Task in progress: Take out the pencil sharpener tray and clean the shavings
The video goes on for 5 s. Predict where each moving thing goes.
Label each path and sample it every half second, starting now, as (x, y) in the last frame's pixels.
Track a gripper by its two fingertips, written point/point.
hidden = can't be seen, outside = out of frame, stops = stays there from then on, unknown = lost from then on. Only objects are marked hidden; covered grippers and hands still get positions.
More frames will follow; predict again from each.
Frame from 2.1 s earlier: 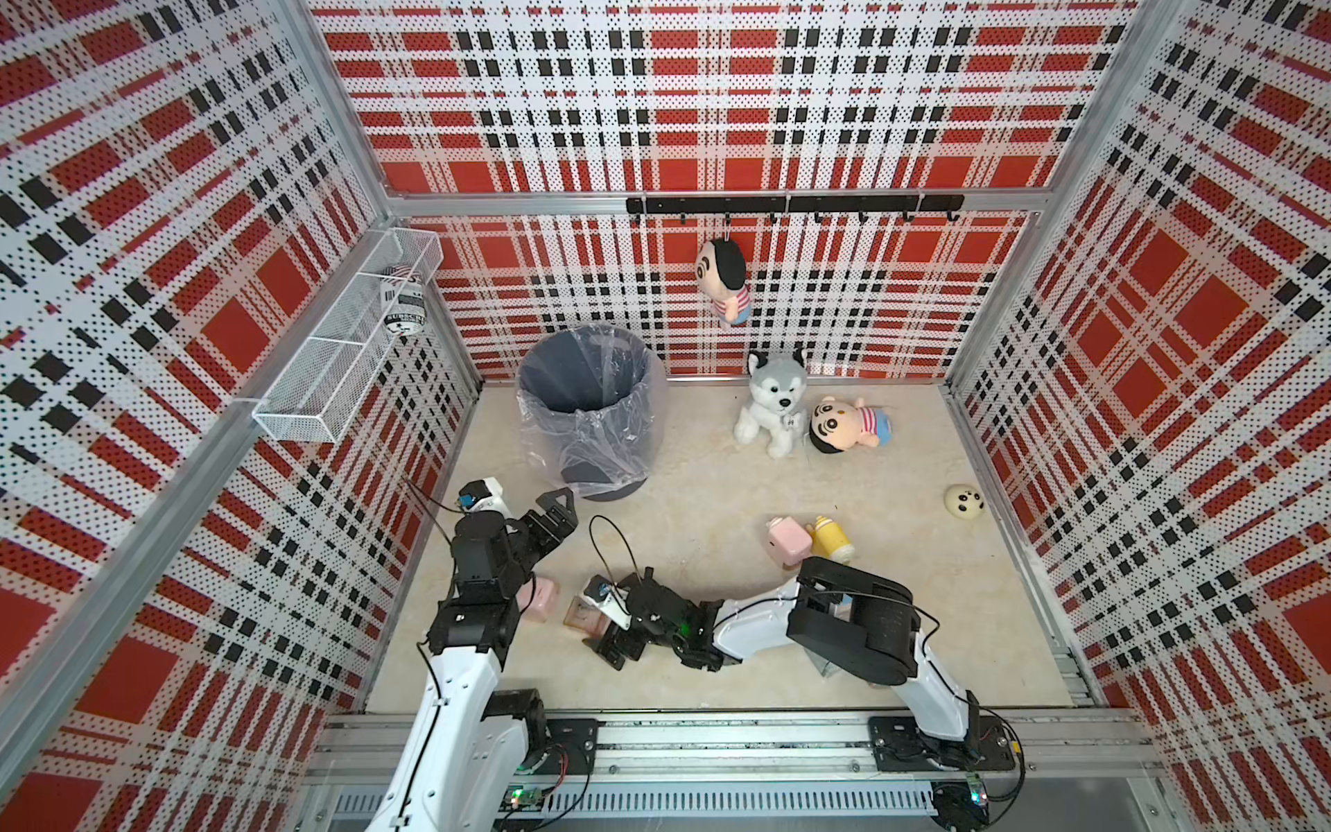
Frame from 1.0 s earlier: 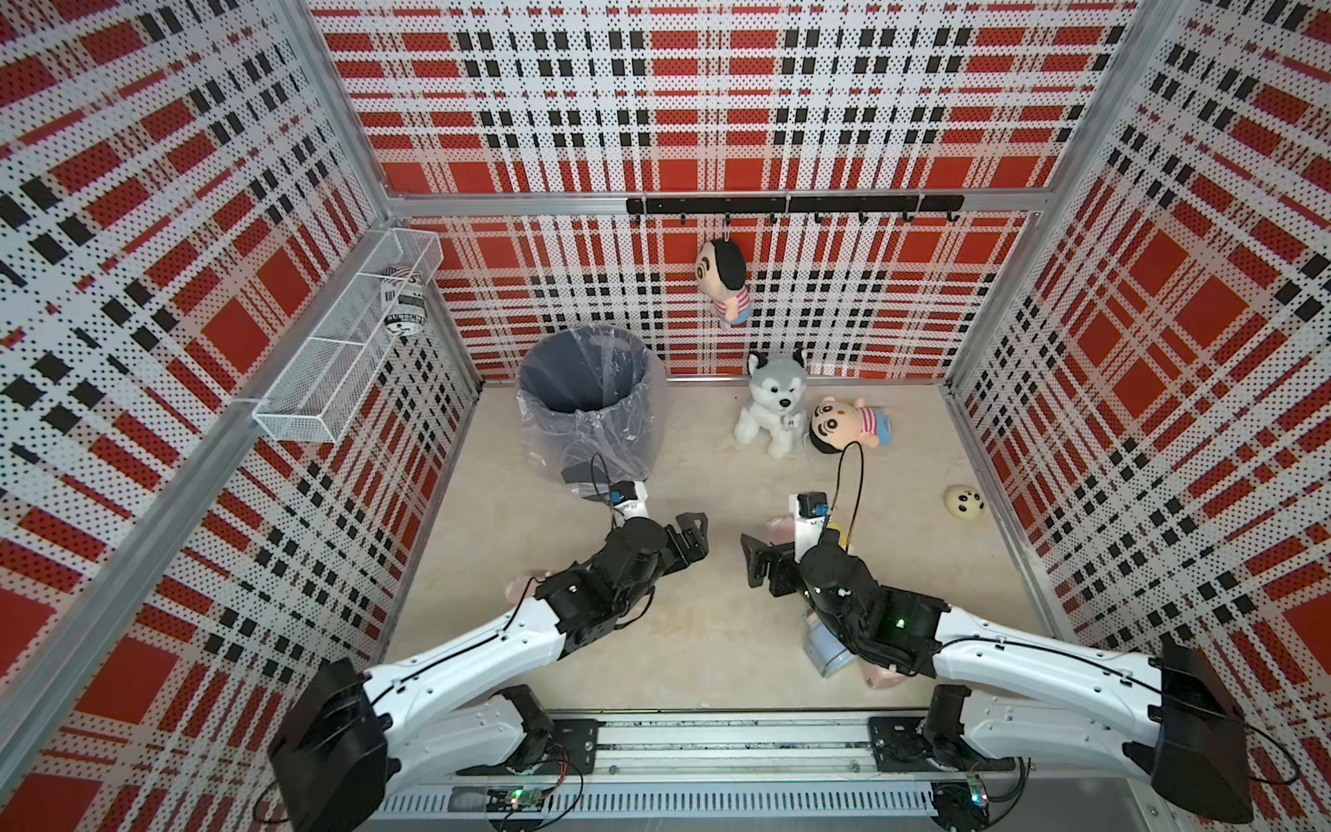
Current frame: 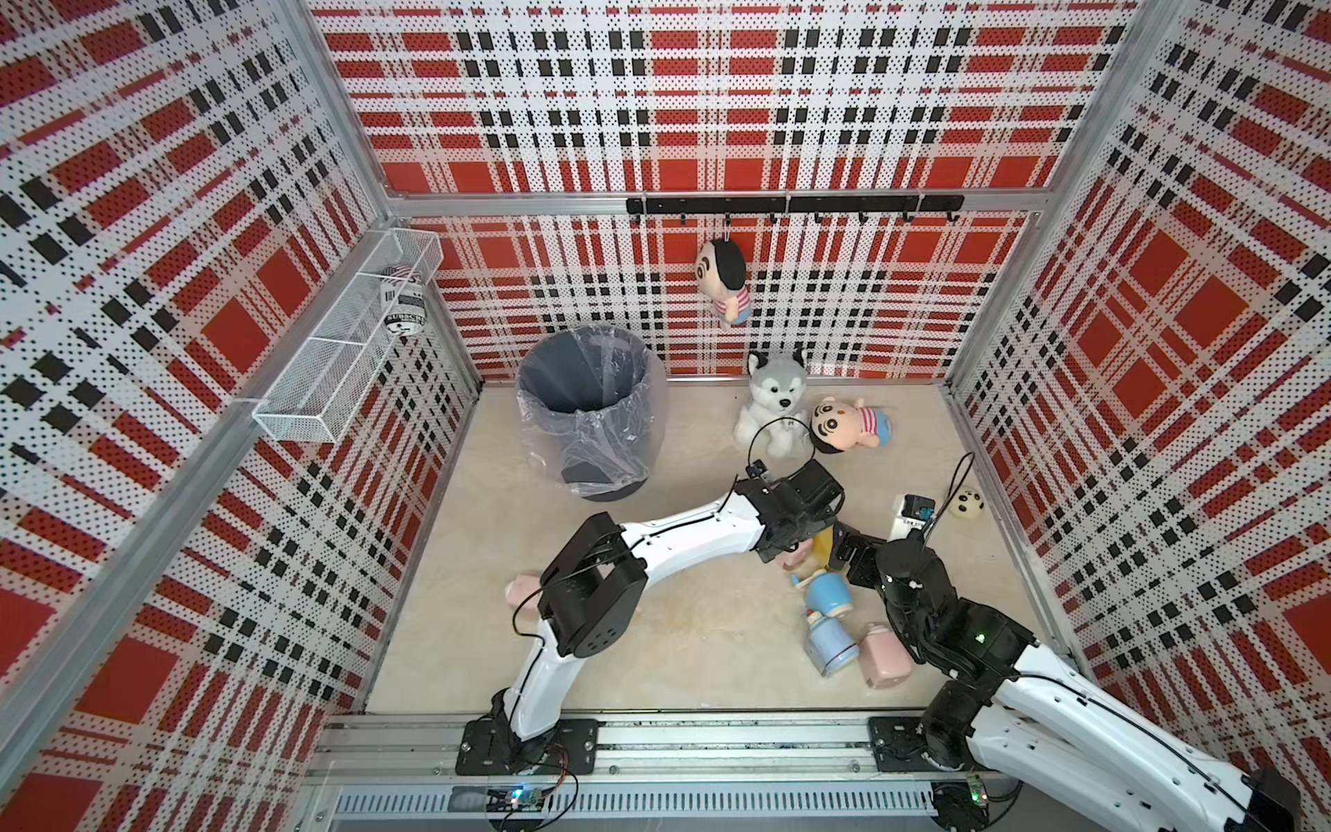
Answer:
pink pencil sharpener: (788, 541) (788, 541) (784, 543) (754, 547) (709, 554) (666, 560) (660, 557) stops
translucent pink shavings tray: (792, 551) (792, 551) (788, 555) (758, 559) (714, 566) (672, 571) (669, 568) stops
robot's left gripper: (777, 540)/(822, 514) (767, 549)/(809, 525) (766, 545)/(795, 528) (744, 550)/(770, 535) (685, 555)/(710, 535) (644, 558)/(665, 533) stops
robot's right gripper: (838, 524)/(891, 537) (841, 527)/(893, 540) (832, 535)/(885, 542) (808, 542)/(857, 537) (751, 576)/(796, 553) (718, 588)/(761, 557) (679, 610)/(716, 568) (662, 597)/(692, 560) (661, 586)/(688, 557) stops

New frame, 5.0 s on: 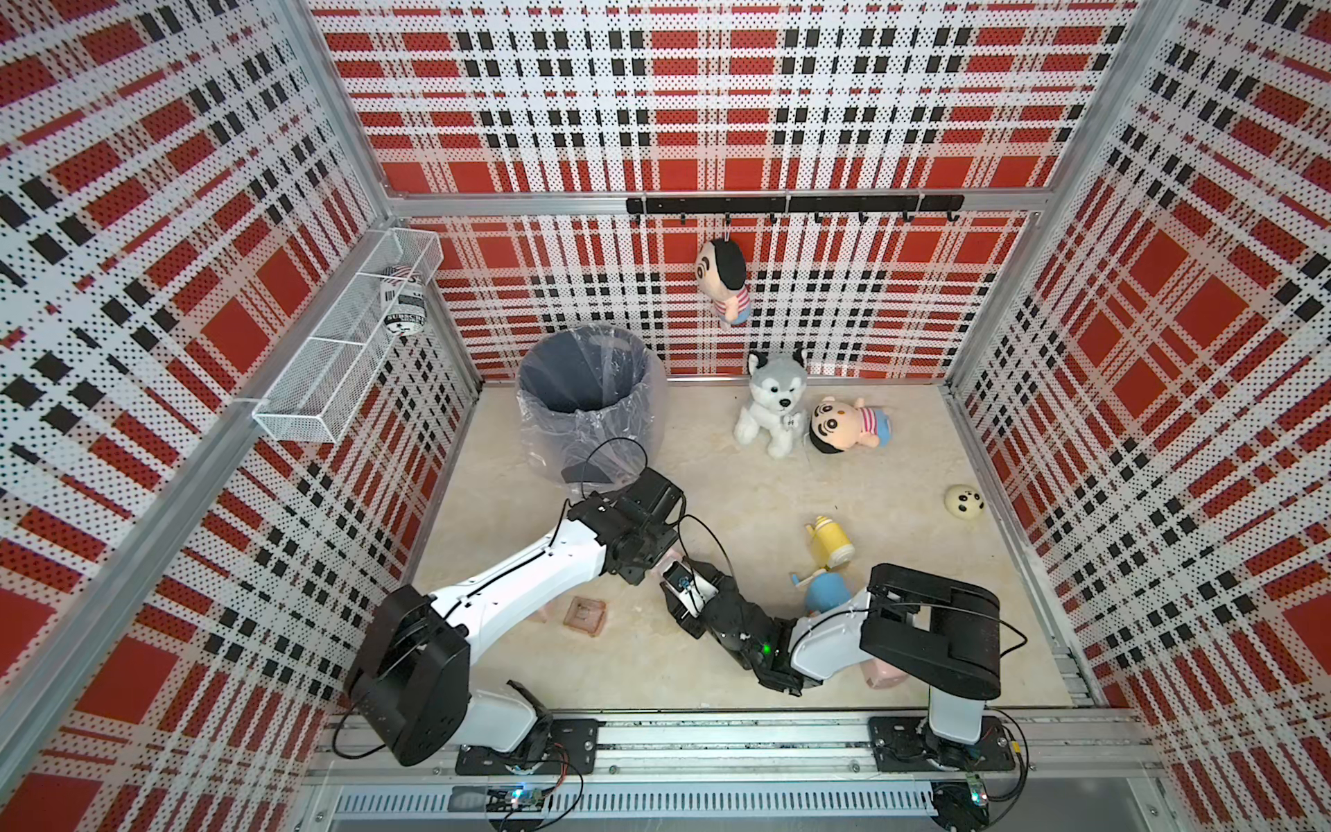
pink pencil sharpener: (653, 553) (653, 553) (653, 553) (653, 553) (653, 553) (653, 553) (653, 553) (626, 555) (607, 562) stops
robot's left gripper: (641, 562)/(663, 537) (640, 564)/(662, 539) (639, 566)/(660, 541) (637, 565)/(658, 540) (635, 563)/(656, 539) (634, 562)/(655, 538) (632, 563)/(653, 538) (606, 561)/(626, 535) (589, 573)/(611, 543) (586, 572)/(612, 537) (560, 529)/(590, 487)

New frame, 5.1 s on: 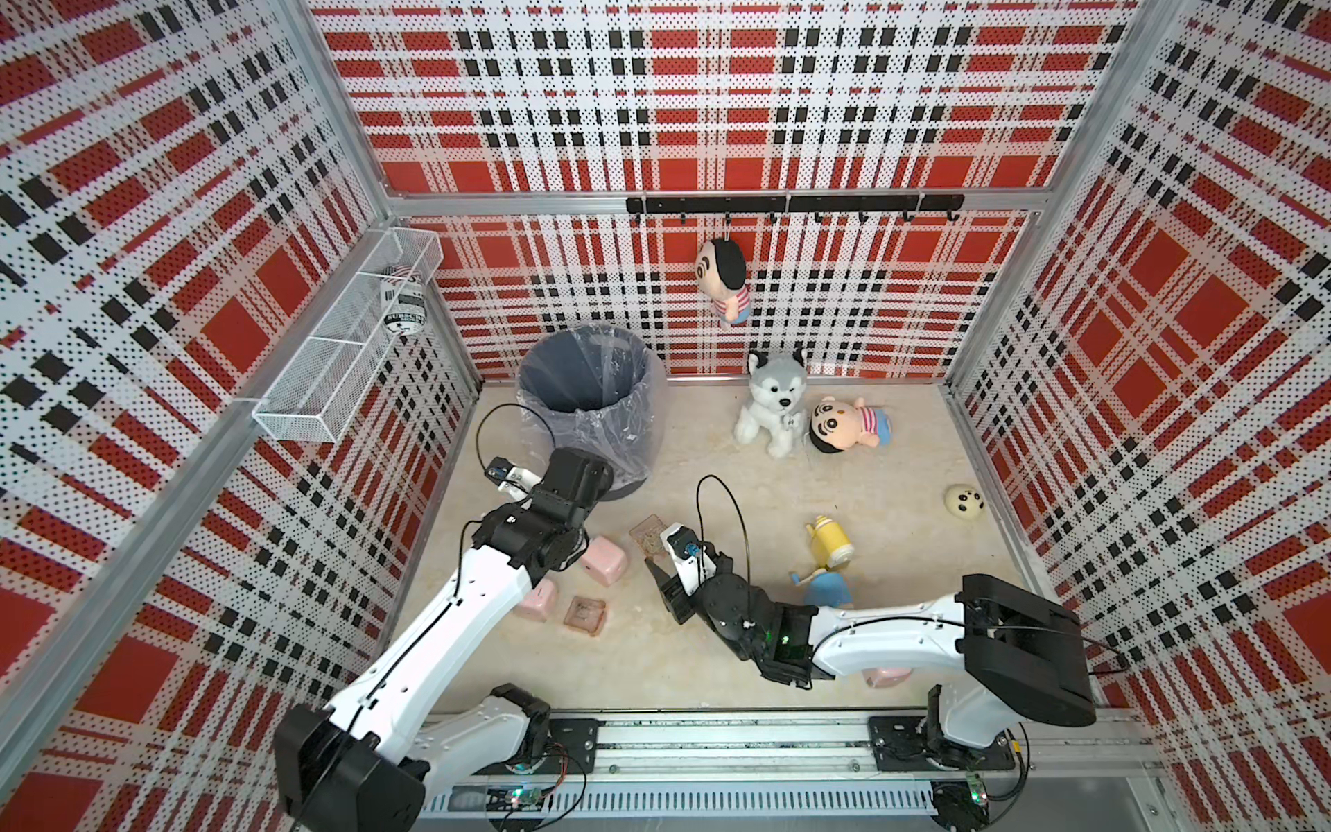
translucent pink shavings tray: (651, 537) (645, 501) (651, 491) (670, 478) (680, 478) (697, 441) (690, 397) (672, 381) stops
grey bin with plastic liner: (591, 410) (591, 410) (591, 410) (591, 410) (632, 408) (676, 437) stops
robot's left gripper: (549, 517)/(580, 474) (481, 469)/(515, 421) (483, 391)/(510, 351) (522, 351)/(543, 321) (582, 359)/(603, 336) (615, 378)/(641, 357) (544, 394)/(577, 368) (552, 457)/(589, 432) (549, 484)/(586, 458) (545, 496)/(583, 469) (549, 503)/(587, 476)
robot's right gripper: (649, 559)/(676, 539) (640, 518)/(668, 499) (643, 504)/(671, 486) (661, 495)/(691, 478) (673, 493)/(703, 476) (690, 453)/(721, 443) (681, 397)/(709, 400) (663, 381)/(683, 398) (668, 374)/(674, 403) stops

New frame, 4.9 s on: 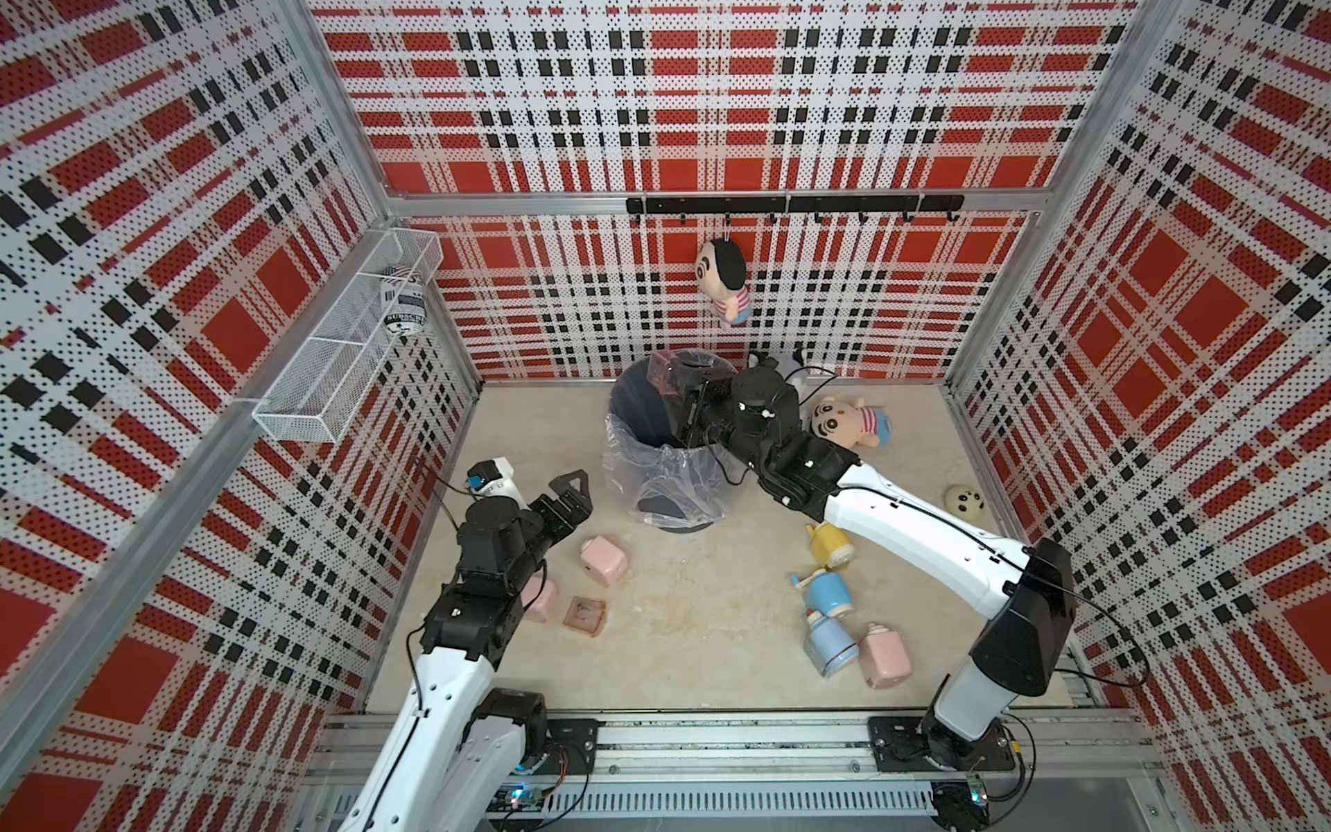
translucent pink shavings tray: (672, 376) (672, 397) (665, 389) (670, 401) (671, 399) (675, 405) (675, 395) (678, 399) (678, 387) (678, 401) (707, 389)
robot's left gripper: (547, 502)/(585, 474) (558, 512)/(598, 485) (565, 512)/(606, 487) (569, 515)/(610, 490) (581, 511)/(623, 489) (585, 513)/(628, 490) (583, 512)/(626, 489) (583, 512)/(625, 489) (581, 511)/(623, 488) (581, 511)/(622, 488) (612, 513)/(651, 497)
robot's right gripper: (674, 362)/(666, 395) (676, 389)/(669, 420) (670, 378)/(663, 410) (674, 394)/(669, 425) (674, 389)/(669, 420) (682, 396)/(674, 426) (680, 381)/(672, 412) (685, 392)/(678, 422) (684, 376)/(676, 406) (683, 392)/(677, 422) (709, 385)/(708, 412)

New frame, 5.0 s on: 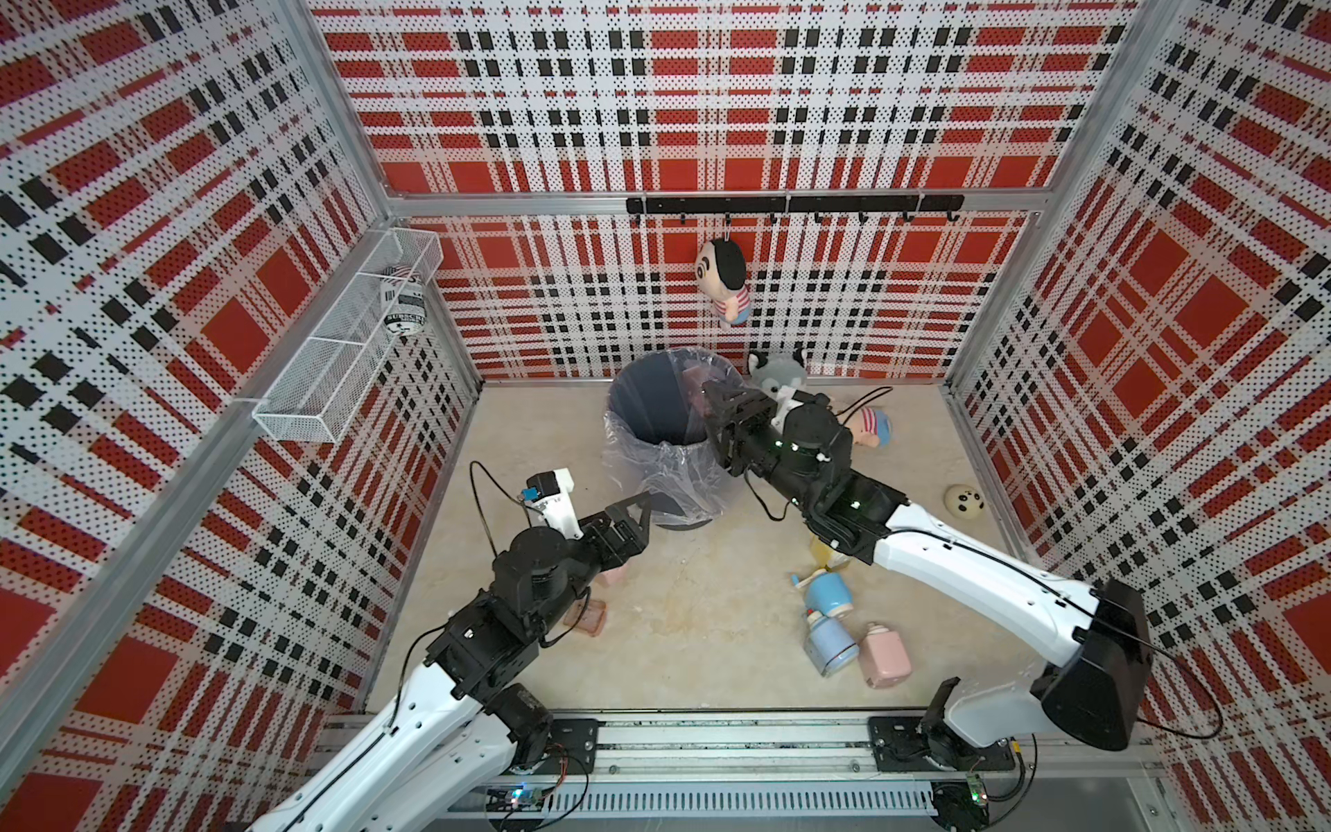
translucent pink shavings tray: (707, 389) (767, 397) (739, 469) (711, 541) (665, 580) (645, 593) (636, 595) stops
robot's left gripper: (612, 513)/(651, 497) (622, 524)/(664, 510) (613, 530)/(657, 514) (581, 546)/(621, 522) (576, 544)/(613, 520) (576, 543)/(613, 520) (577, 543)/(614, 519) (580, 543)/(616, 519) (616, 545)/(657, 526) (632, 502)/(675, 486) (652, 470)/(695, 457)
robot's right gripper: (709, 385)/(708, 412) (776, 413)/(786, 427) (778, 506)/(795, 501) (725, 568)/(743, 554) (657, 608)/(678, 586) (645, 614)/(665, 592) (635, 618)/(654, 596) (629, 626)/(659, 592) (646, 592)/(690, 557) (714, 541)/(764, 528) (742, 545)/(791, 537)

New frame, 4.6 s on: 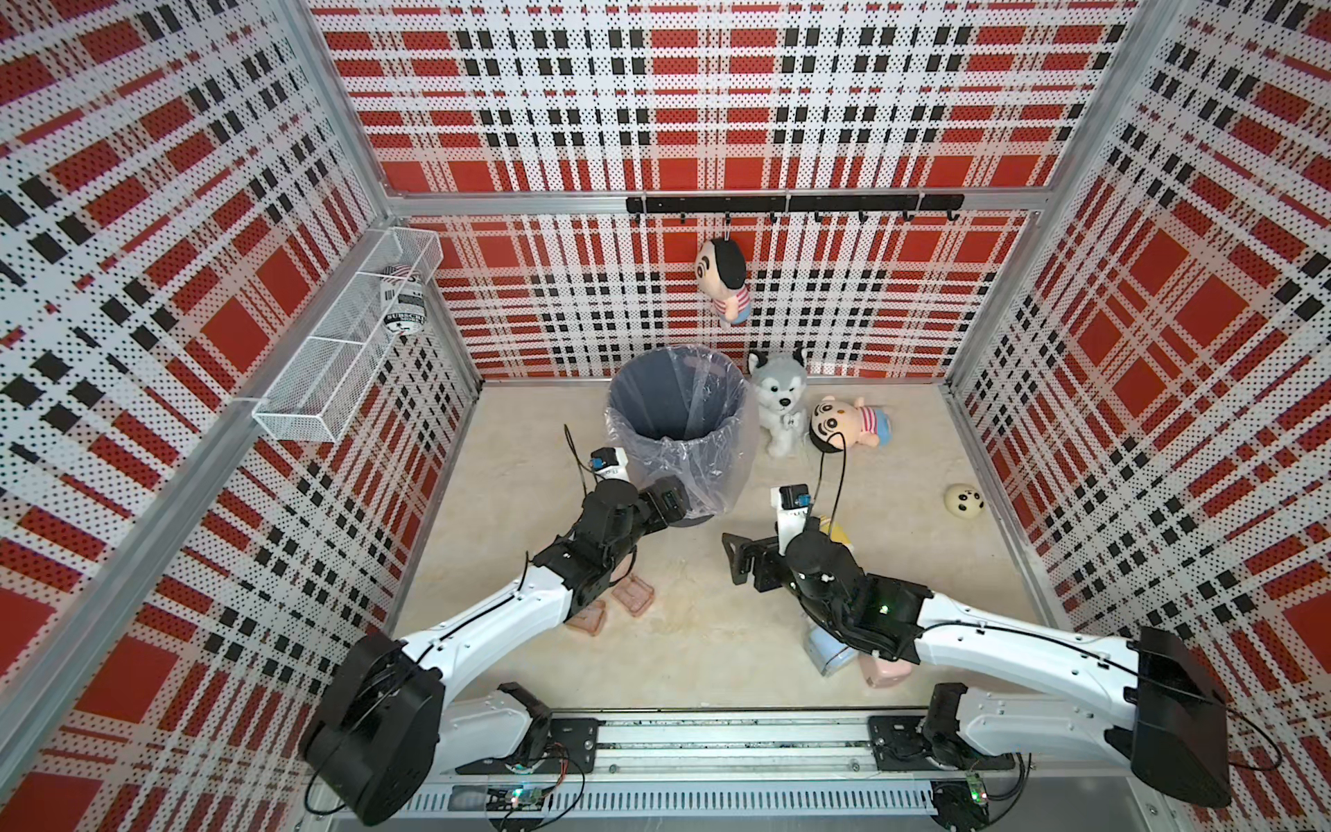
pale blue pencil sharpener: (830, 645) (830, 645) (830, 645) (830, 645) (830, 645) (830, 645) (830, 645) (830, 645) (828, 647) (787, 631) (727, 596)
robot's left gripper: (639, 496)/(681, 480) (654, 465)/(697, 452) (651, 499)/(699, 485) (694, 548)/(742, 533) (776, 596)/(826, 569) (799, 647)/(854, 623) (792, 644)/(838, 622) (803, 649)/(842, 629) (808, 649)/(840, 633) (766, 641)/(797, 624) (700, 589)/(726, 565)
robot's right gripper: (725, 539)/(775, 528) (745, 545)/(794, 538) (769, 537)/(819, 536) (808, 520)/(859, 529) (862, 494)/(914, 514) (870, 493)/(920, 514) (872, 494)/(920, 514) (865, 498)/(911, 518) (869, 498)/(915, 517) (848, 515)/(889, 524) (802, 553)/(837, 540)

